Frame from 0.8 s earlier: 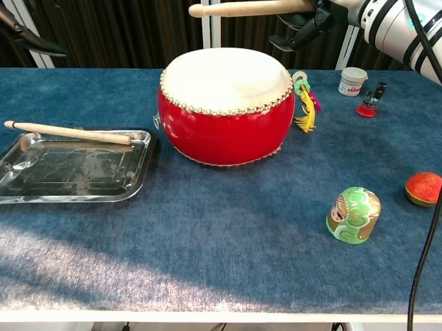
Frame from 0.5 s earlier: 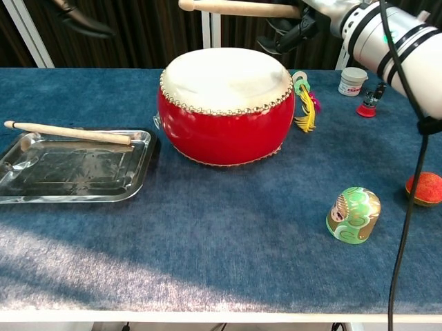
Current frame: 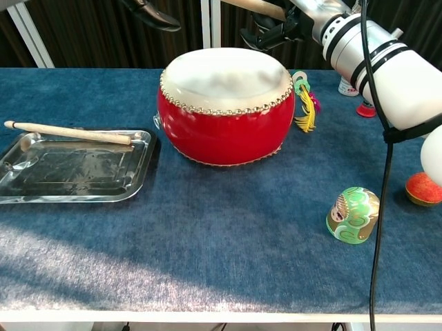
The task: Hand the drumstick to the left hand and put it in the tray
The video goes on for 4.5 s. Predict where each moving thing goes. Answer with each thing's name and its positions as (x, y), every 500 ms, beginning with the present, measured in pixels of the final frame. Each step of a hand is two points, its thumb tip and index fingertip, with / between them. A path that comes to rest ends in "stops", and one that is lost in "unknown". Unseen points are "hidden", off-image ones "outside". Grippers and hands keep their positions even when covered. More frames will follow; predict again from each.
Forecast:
wooden drumstick: (233, 1) (223, 3) (223, 3) (225, 7) (231, 8) (237, 6) hidden (52, 77) (59, 116) (67, 150)
left robot hand: (180, 27)/(156, 0) (207, 19)/(188, 0) (224, 15)/(200, 0) (230, 9)/(202, 0) (228, 7)/(201, 0) (219, 3)/(194, 0) (165, 0)/(140, 0) outside (16, 140)/(10, 131) (25, 150)/(27, 140)
right robot hand: (241, 32)/(253, 16) (231, 38)/(242, 22) (231, 38)/(242, 22) (231, 42)/(243, 25) (236, 46)/(253, 10) (246, 49)/(269, 2) (283, 35)/(307, 0) outside outside outside

